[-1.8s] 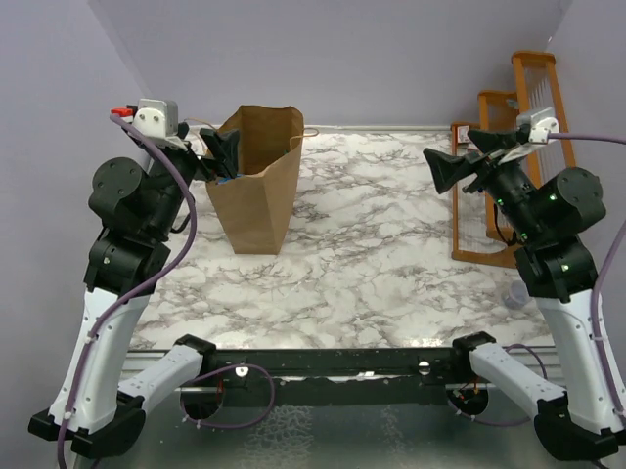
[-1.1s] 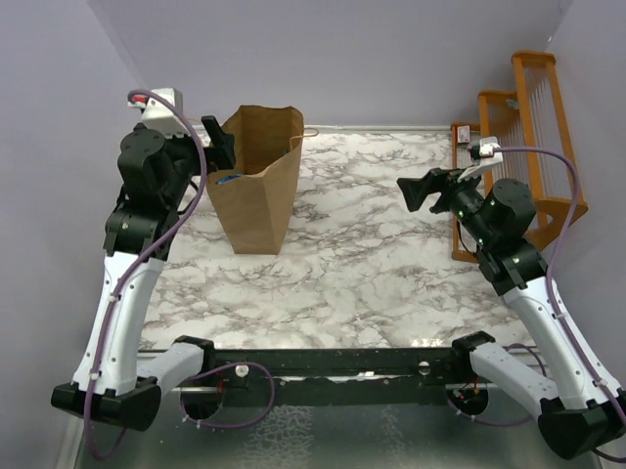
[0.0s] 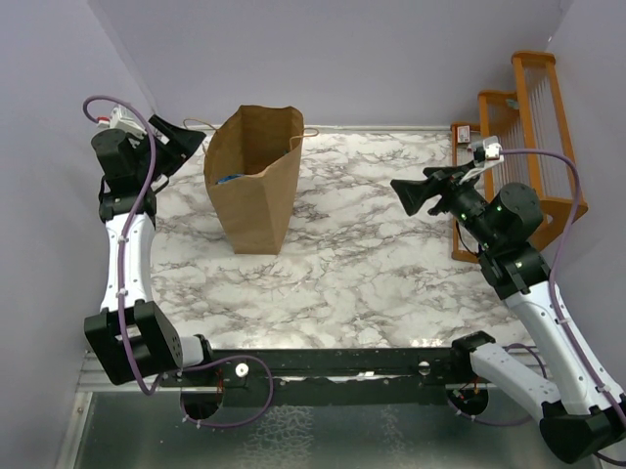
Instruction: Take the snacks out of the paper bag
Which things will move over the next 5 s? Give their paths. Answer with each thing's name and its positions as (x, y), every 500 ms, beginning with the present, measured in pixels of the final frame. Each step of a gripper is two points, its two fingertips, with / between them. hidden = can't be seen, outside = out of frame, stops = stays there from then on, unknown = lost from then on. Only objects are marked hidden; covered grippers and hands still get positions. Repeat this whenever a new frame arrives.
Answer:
brown paper bag: (254, 179) (254, 179) (253, 178) (248, 176) (256, 187) (283, 209) (298, 227) (305, 237) (303, 237) stops
small blue M&M's packet: (229, 182) (229, 181) (230, 179) (227, 176) (230, 189) (268, 216) (300, 246) (320, 264) (324, 269) stops
green and yellow snack bag: hidden hidden hidden (269, 176) hidden (289, 211) (306, 231) (318, 246) (322, 252) stops
teal snack packet: hidden hidden hidden (286, 170) hidden (298, 199) hidden hidden hidden hidden hidden
robot's left gripper: (188, 146)/(202, 133) (196, 132)/(202, 124) (194, 105)/(194, 105) (189, 93)/(189, 93) (224, 112)/(224, 112) (263, 135)/(263, 135) (309, 168)/(309, 168) (325, 182)/(325, 182) (323, 183)/(323, 183) (321, 182)/(321, 182) (321, 193)/(321, 193)
robot's right gripper: (393, 180)/(424, 169) (394, 180)/(424, 168) (394, 180)/(424, 168) (392, 179)/(423, 168) (374, 191)/(398, 177) (356, 205)/(370, 188) (326, 229)/(337, 216) (323, 271)/(329, 267) (332, 256)/(342, 252) (327, 265)/(347, 252) (326, 275)/(349, 266)

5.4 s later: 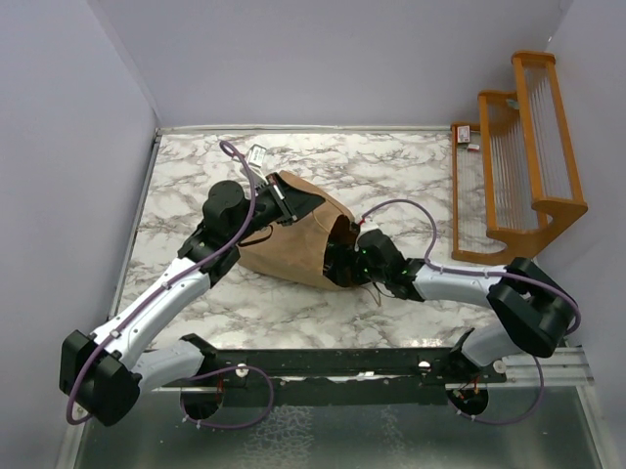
brown paper bag: (298, 234) (300, 231) (302, 231) (302, 231) (299, 230) (294, 228) (292, 226) (288, 229) (284, 234) stops
small blue M&M's packet: hidden hidden (332, 260) (332, 259) (327, 260) (335, 247) (353, 228) (375, 199) (380, 180) (373, 182) (378, 188)
green and yellow snack bag: hidden hidden hidden (332, 244) (326, 242) (315, 238) (310, 236) (306, 239) (302, 244) stops
robot's left gripper: (322, 196)/(322, 196) (321, 200)/(321, 200) (319, 203)/(319, 203) (319, 203)/(319, 203) (307, 198)/(307, 198) (298, 193)/(298, 193) (281, 167)/(281, 167) (274, 161)/(274, 161) (275, 155)/(275, 155) (278, 157)/(278, 157) (282, 162)/(282, 162)
robot's right gripper: (330, 274)/(354, 268) (330, 260)/(354, 259) (338, 249)/(357, 259) (344, 250)/(356, 259) (337, 247)/(338, 248) (343, 235)/(344, 235) (349, 229)/(351, 229) (391, 186)/(394, 185) (395, 169)/(397, 170) (374, 180)/(376, 180) (375, 172)/(386, 173)

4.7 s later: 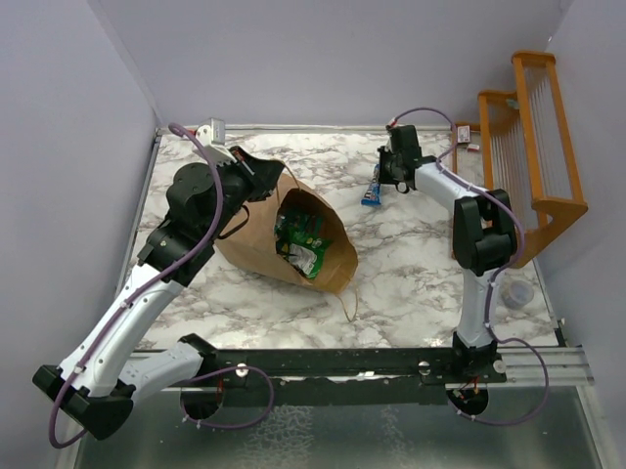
green and yellow snack bag: (302, 245) (303, 247) (304, 249) (305, 249) (305, 249) (305, 247) (306, 249) (305, 247) (307, 245) (316, 242) (326, 234)
robot's left gripper: (280, 161)/(280, 161) (282, 164)/(283, 164) (284, 169)/(284, 169) (287, 171)/(288, 171) (290, 172)/(290, 172) (296, 172)/(296, 172) (297, 172)/(297, 172) (297, 172)/(297, 172) (296, 173)/(296, 173) (294, 174)/(295, 174) (289, 167)/(290, 167)
robot's right gripper: (376, 179)/(379, 179) (375, 181)/(395, 181) (365, 196)/(385, 192) (340, 267)/(349, 249) (316, 273)/(321, 256) (319, 258)/(323, 242) (312, 249)/(319, 230) (313, 239)/(314, 236) (320, 239)/(321, 236) (333, 228)/(335, 225) (350, 222)/(353, 219)

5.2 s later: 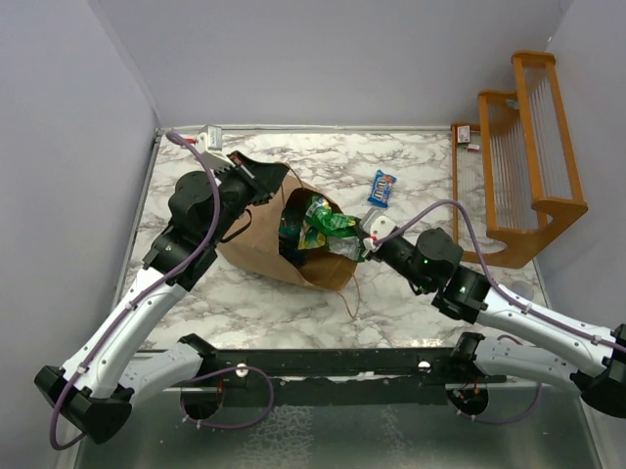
green and yellow snack bag: (330, 229) (359, 198) (392, 158) (401, 174) (410, 193) stops
robot's left gripper: (285, 163)/(285, 163) (282, 166)/(282, 166) (281, 167)/(281, 166) (280, 170)/(280, 170) (280, 170)/(280, 170) (280, 170)/(280, 170) (280, 176)/(280, 176) stops
robot's right gripper: (352, 221)/(354, 218) (387, 196)/(391, 194) (422, 152)/(426, 152) (413, 179)/(416, 180) (422, 196)/(428, 197) (412, 183)/(431, 188) (369, 212)/(385, 198) (309, 272)/(313, 246) (300, 258)/(305, 236) (285, 258)/(290, 238) (283, 249)/(283, 247)

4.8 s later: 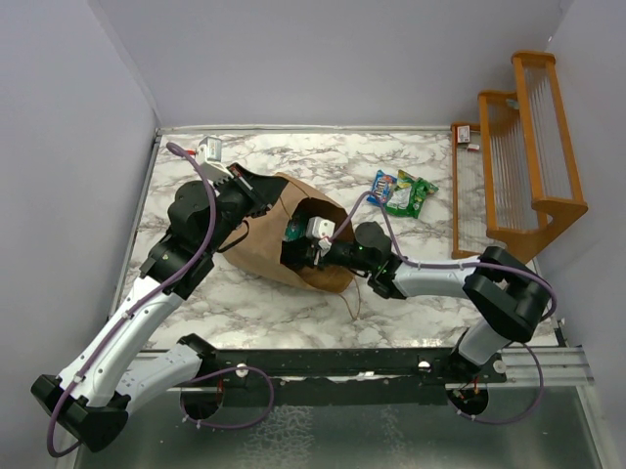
dark blue Burts crisp bag: (290, 254) (292, 246) (309, 238) (336, 219) (388, 168) (388, 153) (342, 165) (345, 173) (351, 176) stops
robot's right gripper: (282, 252)/(283, 246) (293, 236)/(294, 234) (320, 234)/(321, 232) (356, 227)/(357, 225) (399, 164)/(402, 163) (393, 144)/(395, 143) (342, 157)/(344, 157) (374, 172)/(376, 172) (369, 168)/(386, 168) (378, 177)/(398, 178) (370, 225)/(386, 223)

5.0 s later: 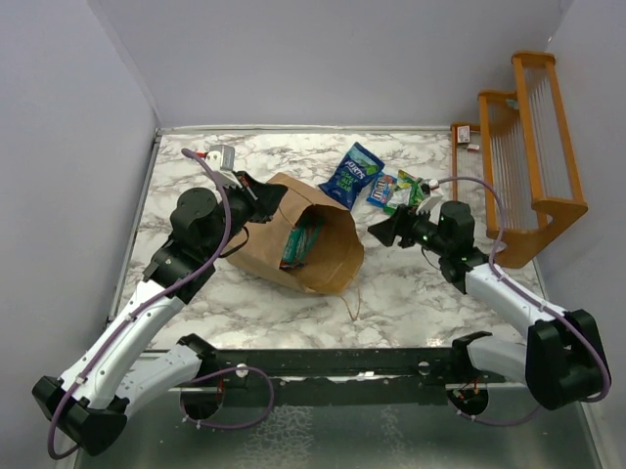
brown paper bag: (295, 236) (295, 236) (291, 234) (285, 230) (286, 230) (286, 230) (287, 229) (280, 222) (276, 226) (271, 232) (273, 239)
teal snack packet: (299, 241) (299, 241) (296, 241) (291, 239) (292, 237) (291, 237) hidden hidden hidden (281, 243) (288, 252)
robot's left gripper: (283, 185)/(283, 185) (283, 185)/(283, 185) (284, 185)/(284, 185) (284, 184)/(284, 184) (284, 183)/(284, 183) (288, 186)/(288, 186) (290, 188)/(290, 188) (295, 188)/(295, 188) (289, 192)/(289, 192) (273, 191)/(273, 191) (270, 191)/(271, 191)
robot's right gripper: (369, 228)/(385, 226) (327, 271)/(336, 253) (301, 256)/(312, 249) (294, 236)/(306, 233) (305, 252)/(318, 239) (282, 238)/(289, 231) (274, 235)/(290, 226) (262, 229)/(277, 222) (265, 224)/(266, 223) (278, 228)/(280, 227) (294, 238)/(295, 237)

